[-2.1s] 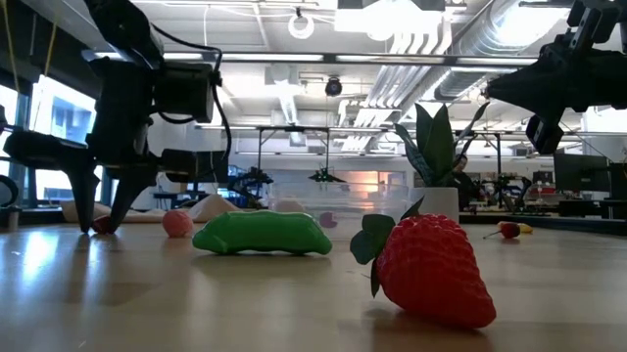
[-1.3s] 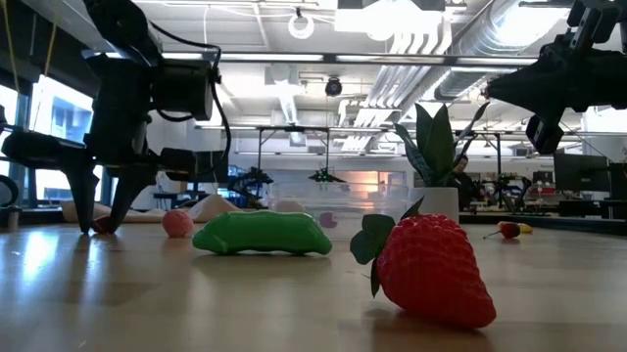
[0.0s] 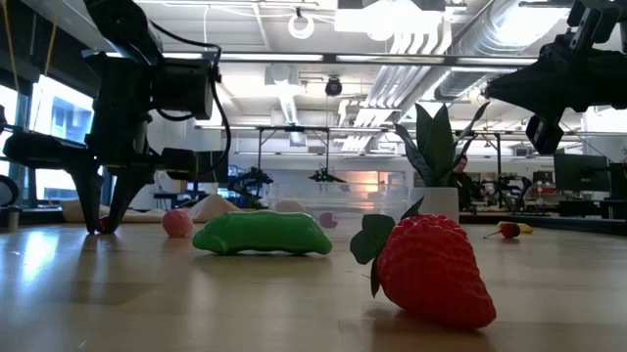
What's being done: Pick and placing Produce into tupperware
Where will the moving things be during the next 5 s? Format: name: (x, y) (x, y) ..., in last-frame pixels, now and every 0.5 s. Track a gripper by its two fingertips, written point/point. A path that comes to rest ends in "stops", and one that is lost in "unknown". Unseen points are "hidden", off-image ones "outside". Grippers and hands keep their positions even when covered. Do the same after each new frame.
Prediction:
small dark red cherry: (105, 225) (130, 201) (252, 124) (315, 152) (328, 186) (325, 197) (324, 205) (323, 218) stops
robot's left gripper: (99, 238)/(113, 238) (128, 210)/(138, 210) (256, 123)/(264, 120) (328, 153)/(335, 149) (323, 201)/(331, 199) (323, 204)/(331, 201) (323, 203)/(331, 201) (315, 205)/(333, 200) (318, 186)/(339, 179) (215, 108)/(231, 108) (191, 135)/(205, 139)

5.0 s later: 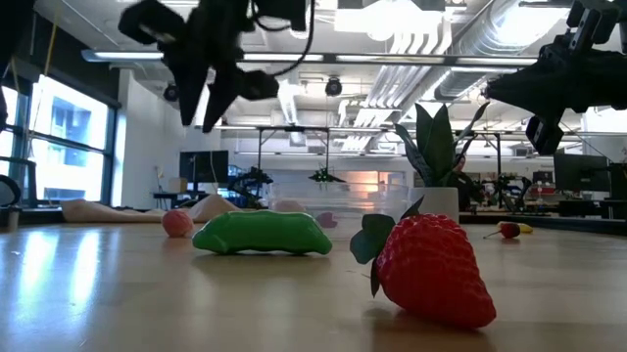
pink lychee: (177, 223) (177, 223) (177, 223) (177, 223) (177, 223) (175, 223) (171, 223) (169, 223) (169, 223) (170, 223) (183, 211)
robot's left gripper: (191, 130)/(205, 135) (182, 160)/(197, 166) (172, 186)/(188, 189) (177, 203)/(194, 204) (167, 209)/(191, 210) (169, 224)/(193, 224) (162, 233)/(186, 233) (163, 233)/(189, 232) (162, 233)/(187, 231) (163, 233)/(186, 231) (169, 229)/(189, 228)

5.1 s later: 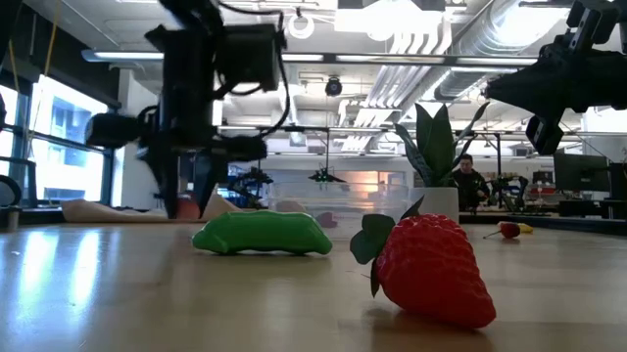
pink lychee: (186, 208) (279, 116) (300, 162) (304, 201) (305, 212) (308, 216) stops
robot's left gripper: (180, 219)/(199, 218) (274, 128)/(289, 125) (298, 169)/(316, 166) (293, 213)/(312, 212) (295, 215)/(315, 213) (292, 215)/(318, 213) (297, 152)/(318, 151) (246, 79)/(268, 81) (158, 70)/(183, 77) (8, 64)/(50, 73) outside/(34, 121)

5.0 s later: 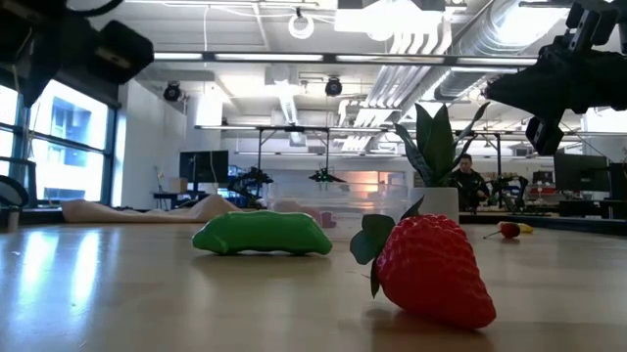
robot's left gripper: outside/(34, 115) outside/(39, 145) outside/(4, 141) outside/(37, 169) outside/(34, 220) outside/(26, 248) outside/(38, 258) outside/(22, 259) outside outside outside/(12, 245)

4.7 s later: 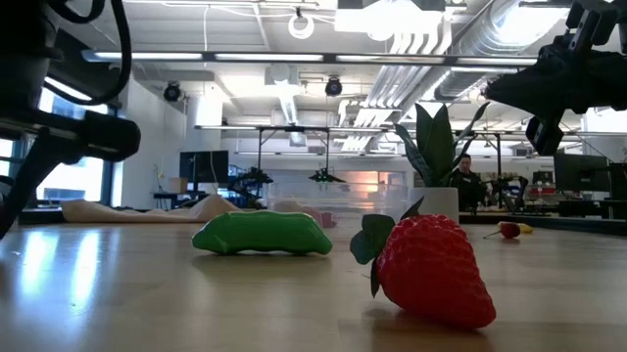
robot's left gripper: outside/(6, 251) outside/(11, 245) outside/(22, 244) outside/(32, 243) outside/(1, 243) outside outside/(2, 227) outside outside outside outside

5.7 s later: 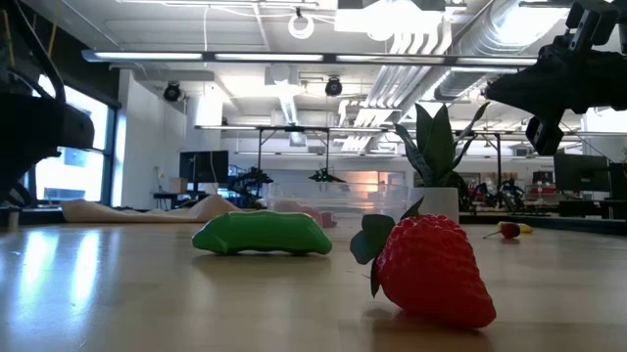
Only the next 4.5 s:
round orange fruit: hidden hidden hidden hidden hidden hidden (86, 138) (264, 103) (327, 138) (336, 171)
robot's left gripper: outside outside outside outside outside outside (88, 162)/(140, 160) (256, 127)/(292, 117) (315, 161)/(351, 155) (319, 200)/(357, 197)

